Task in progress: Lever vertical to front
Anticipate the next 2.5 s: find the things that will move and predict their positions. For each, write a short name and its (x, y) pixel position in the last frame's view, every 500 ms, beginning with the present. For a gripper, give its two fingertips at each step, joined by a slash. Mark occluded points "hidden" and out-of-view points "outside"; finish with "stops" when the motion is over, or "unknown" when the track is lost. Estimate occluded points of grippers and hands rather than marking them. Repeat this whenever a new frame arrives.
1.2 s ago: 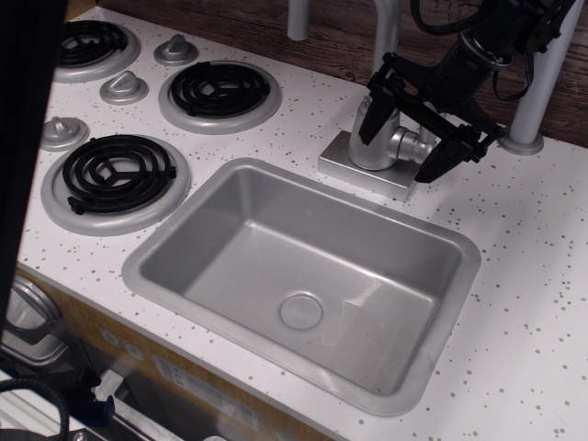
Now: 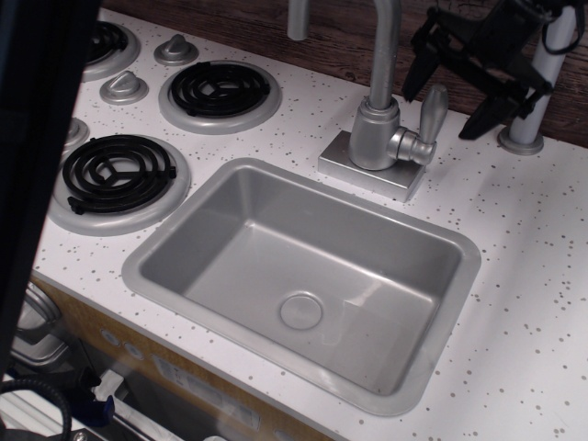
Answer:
silver faucet lever: (429, 125) (429, 126) (429, 126) (426, 135) (420, 149) (414, 163)
black robot gripper: (407, 99)/(464, 138) (412, 99)/(457, 131) (417, 99)/(451, 123) (412, 116)/(441, 136) (401, 143)/(430, 162) (389, 171)/(418, 188)

